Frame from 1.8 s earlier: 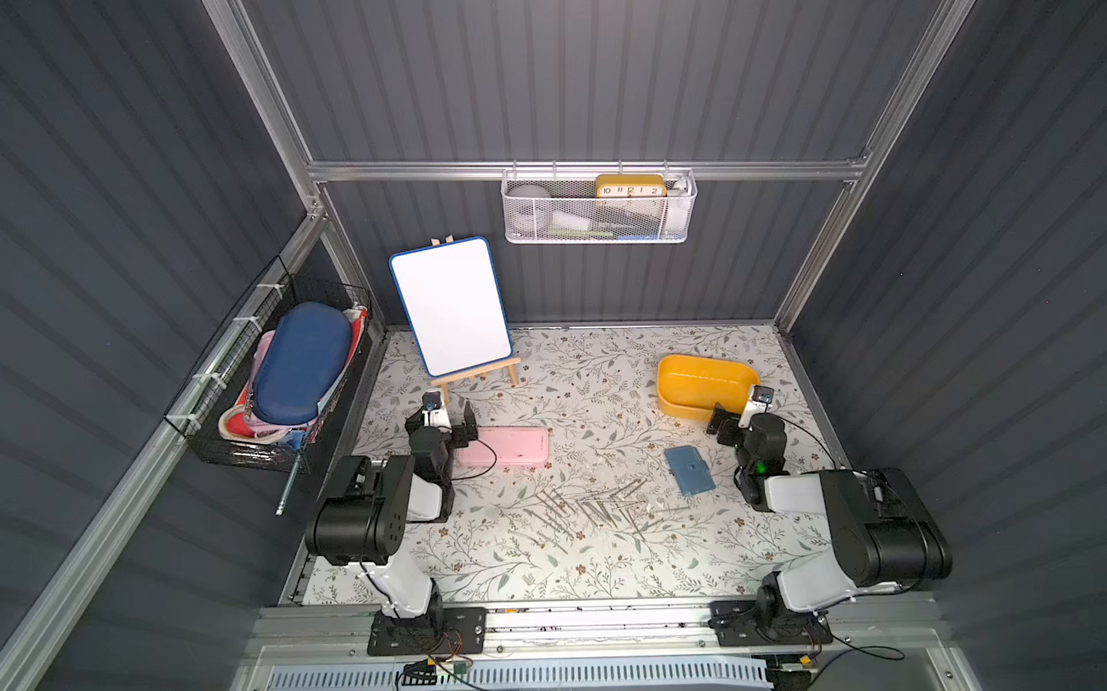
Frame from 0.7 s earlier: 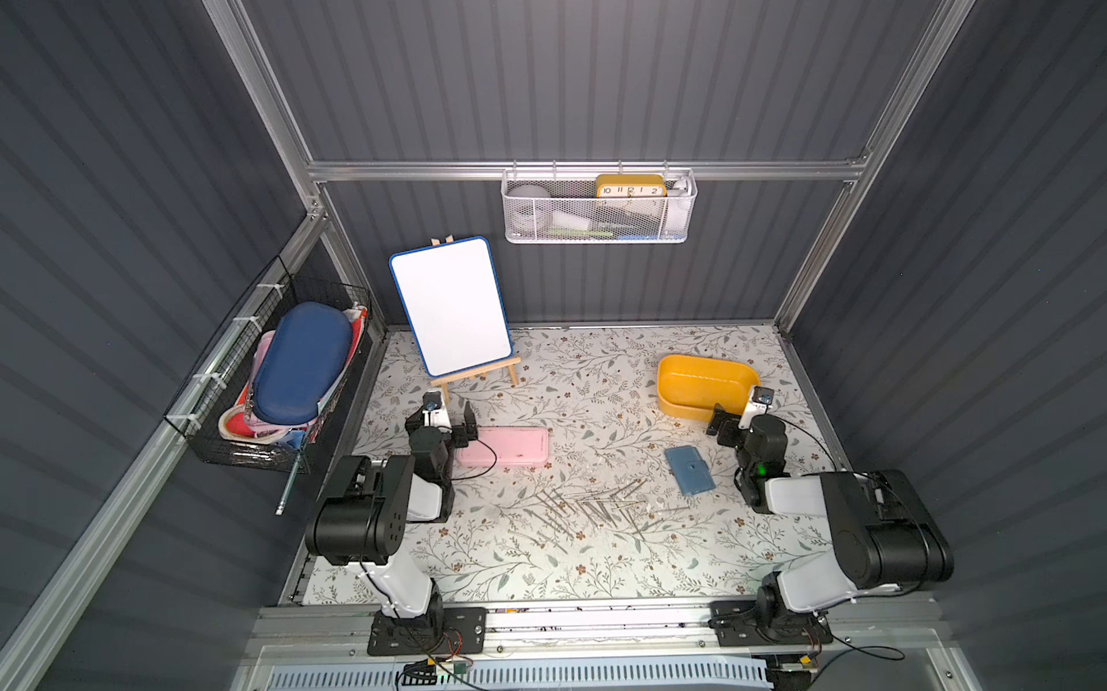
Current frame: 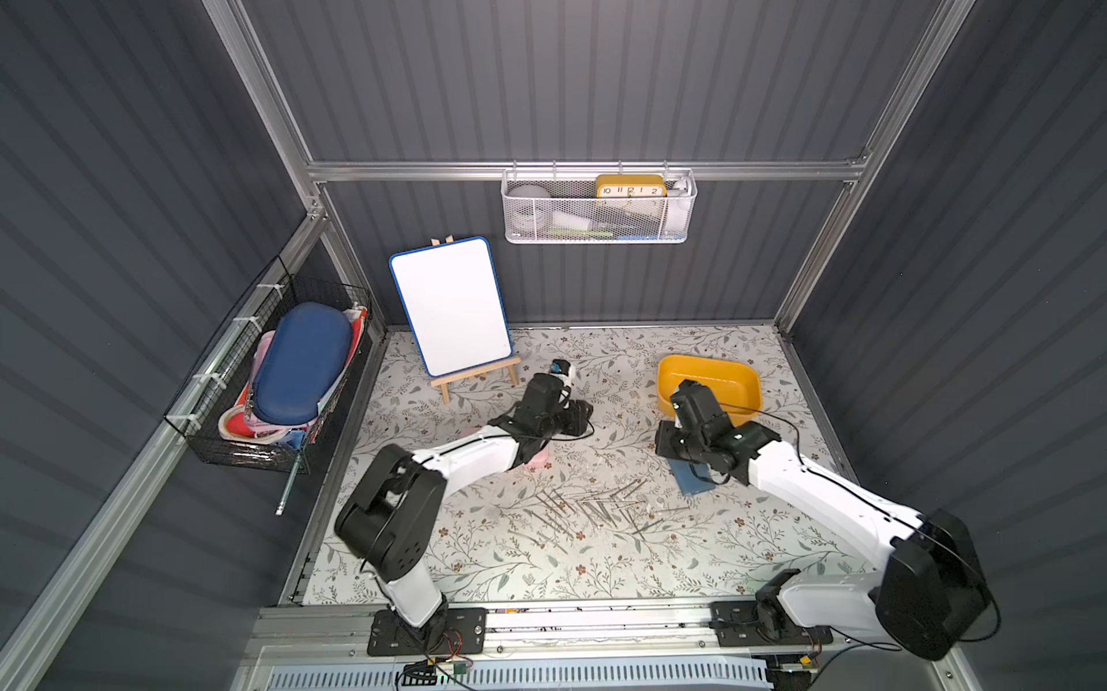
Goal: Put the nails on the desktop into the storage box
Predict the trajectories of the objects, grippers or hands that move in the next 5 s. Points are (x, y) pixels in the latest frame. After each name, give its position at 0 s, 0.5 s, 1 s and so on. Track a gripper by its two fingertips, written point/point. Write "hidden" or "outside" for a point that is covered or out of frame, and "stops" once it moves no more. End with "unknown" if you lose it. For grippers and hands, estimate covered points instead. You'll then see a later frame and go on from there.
pink flat case: (503, 447) (503, 447) (467, 442) (441, 441) (426, 441) stops
blue wallet: (688, 470) (692, 470) (702, 458) (704, 455) (707, 456) (745, 435) (753, 432) stops
yellow storage box: (707, 389) (707, 389) (707, 389) (707, 389) (707, 389) (710, 384) (712, 383) (712, 382) (693, 380) (631, 419) (609, 427)
left gripper: (576, 411)/(590, 420) (574, 447)/(583, 453) (526, 444)/(534, 449) (497, 452)/(505, 457) (476, 456)/(485, 461) (495, 441)/(505, 454) (554, 414)/(562, 428) (618, 386)/(624, 400) (632, 390)/(636, 404) (589, 401)/(590, 415) (572, 415)/(571, 429)
right gripper: (657, 447)/(662, 428) (650, 484)/(654, 470) (701, 479)/(702, 466) (731, 469)/(733, 457) (668, 459)/(672, 449) (729, 456)/(733, 444) (748, 428)/(752, 417) (756, 396)/(761, 386) (740, 387)/(745, 377) (682, 415)/(686, 403) (658, 433)/(662, 420)

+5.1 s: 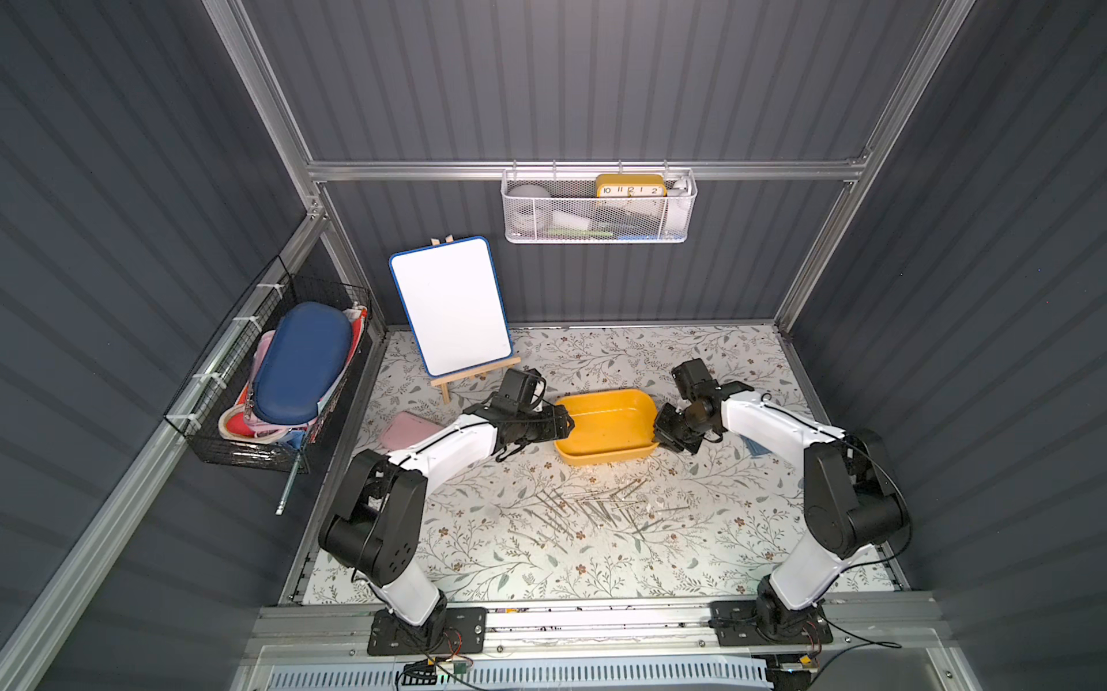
right gripper: (656, 435)/(659, 423) (661, 440)/(668, 428) (669, 469)/(673, 454) (674, 510)/(671, 494) (670, 518)/(680, 518) (666, 519)/(684, 528) (664, 512)/(681, 521) (664, 510)/(678, 519) (667, 505)/(675, 511) (657, 462)/(664, 467) (627, 431)/(634, 433)

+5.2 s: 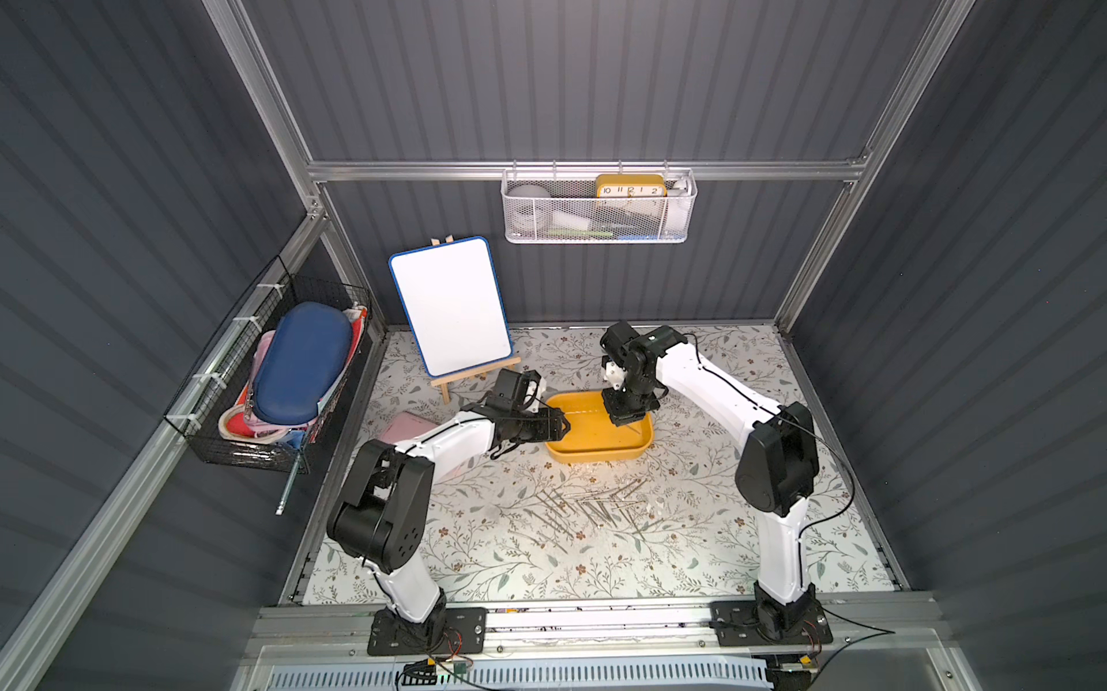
yellow storage box: (598, 425) (598, 425) (597, 424) (593, 419) (586, 414) (582, 413) (584, 406) (587, 412) (589, 419) stops
left gripper: (569, 423)/(564, 434) (566, 423)/(561, 434) (559, 421)/(554, 430) (552, 411)/(547, 419) (548, 407)/(543, 416) (547, 405)/(541, 413) (554, 397)/(546, 403) (558, 405)/(549, 412) (556, 416)/(548, 423) (555, 423)/(547, 430) (553, 435)/(544, 442)
right gripper: (614, 422)/(621, 422) (643, 456)/(641, 443) (652, 472)/(650, 456) (656, 474)/(653, 459) (657, 478)/(656, 462) (656, 506)/(656, 491) (655, 524)/(655, 508) (652, 522)/(650, 507) (650, 518)/(654, 512) (653, 524)/(670, 530) (652, 528)/(671, 537)

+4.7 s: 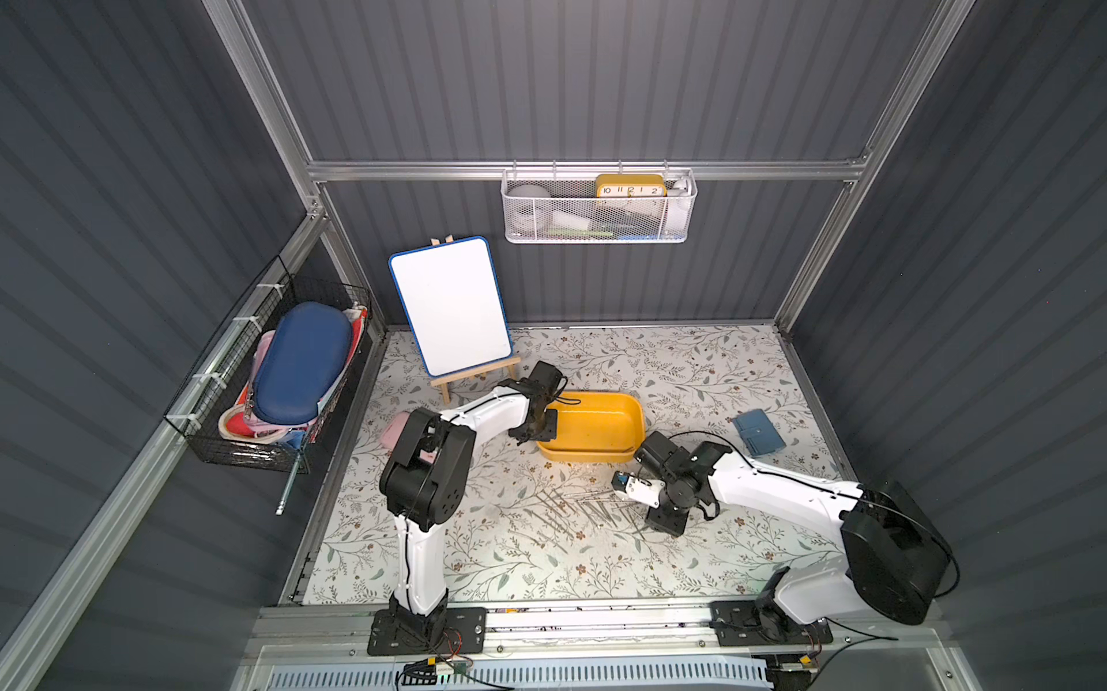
steel nail: (647, 527) (647, 527) hidden hidden hidden hidden hidden hidden hidden (612, 441) (611, 440)
left gripper: (553, 432)/(545, 439) (552, 437)/(543, 444) (552, 437)/(543, 444) (552, 437)/(543, 444) (553, 436)/(544, 443) (553, 441)/(545, 448) (560, 455)/(552, 462) (565, 420)/(563, 436) (554, 425)/(553, 444) (538, 458)/(540, 479) (542, 485)/(542, 507)
right gripper: (654, 525)/(673, 534) (650, 530)/(669, 539) (647, 533)/(666, 541) (649, 538)/(662, 543) (656, 538)/(664, 542) (647, 504)/(654, 508) (618, 456)/(624, 458) (608, 445)/(615, 447) (609, 442)/(616, 443) (606, 436)/(617, 438) (616, 450)/(627, 455)

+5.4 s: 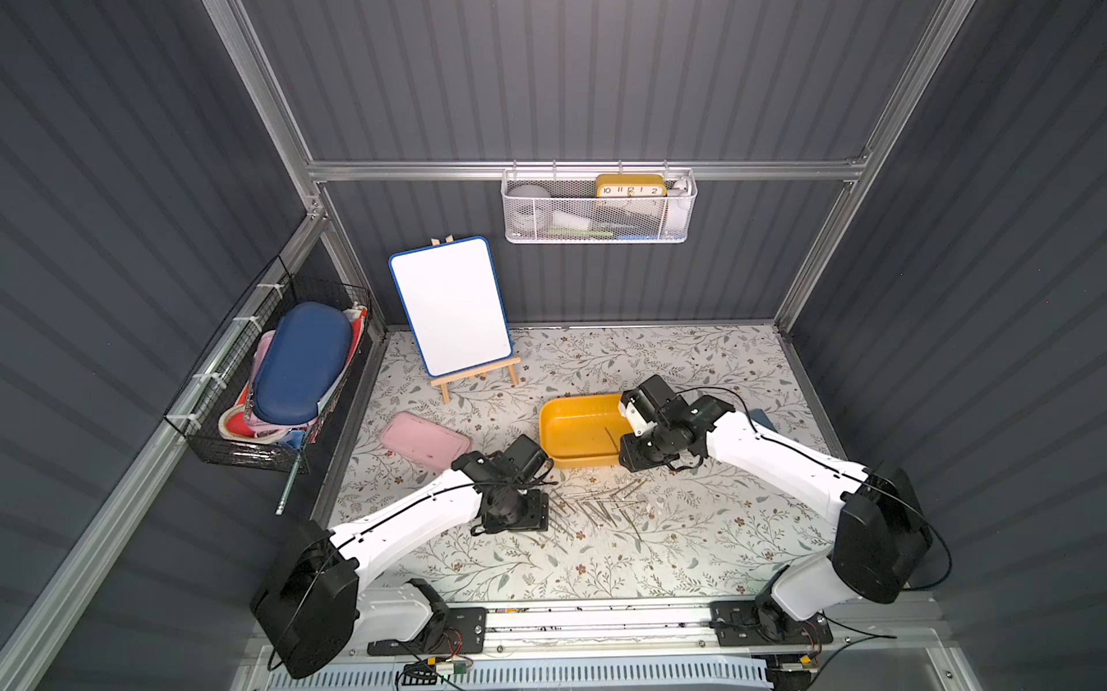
steel nail: (628, 517) (628, 517) hidden hidden hidden hidden hidden hidden hidden (607, 454) (607, 454)
left gripper: (547, 504)/(545, 527) (566, 508)/(560, 527) (567, 509)/(563, 527) (567, 510)/(564, 527) (567, 510)/(563, 527) (566, 510)/(561, 527) (566, 509)/(560, 526) (566, 504)/(560, 522) (566, 500)/(561, 519) (565, 496)/(561, 515) (563, 487)/(559, 506)
right gripper: (624, 463)/(635, 470) (638, 482)/(650, 491) (634, 528)/(646, 538) (626, 535)/(638, 545) (624, 534)/(634, 542) (629, 531)/(636, 537) (630, 511)/(635, 516) (614, 434)/(619, 437) (612, 447)/(620, 451) (622, 453)/(632, 460) (629, 487)/(643, 496)

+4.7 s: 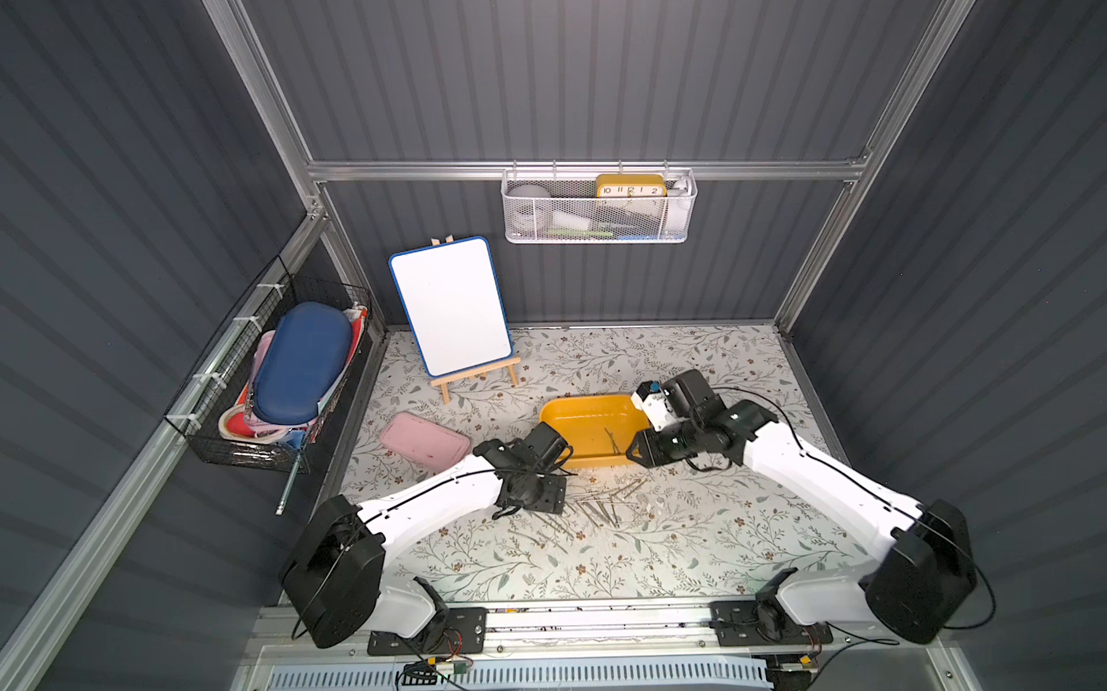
right gripper: (628, 456)/(640, 465) (629, 508)/(646, 517) (625, 533)/(644, 543) (625, 535)/(638, 541) (633, 513)/(640, 517) (620, 456)/(626, 460) (607, 434)/(617, 438) (608, 455)/(624, 466) (621, 508)/(641, 518) (619, 518)/(639, 527) (617, 517)/(632, 524)

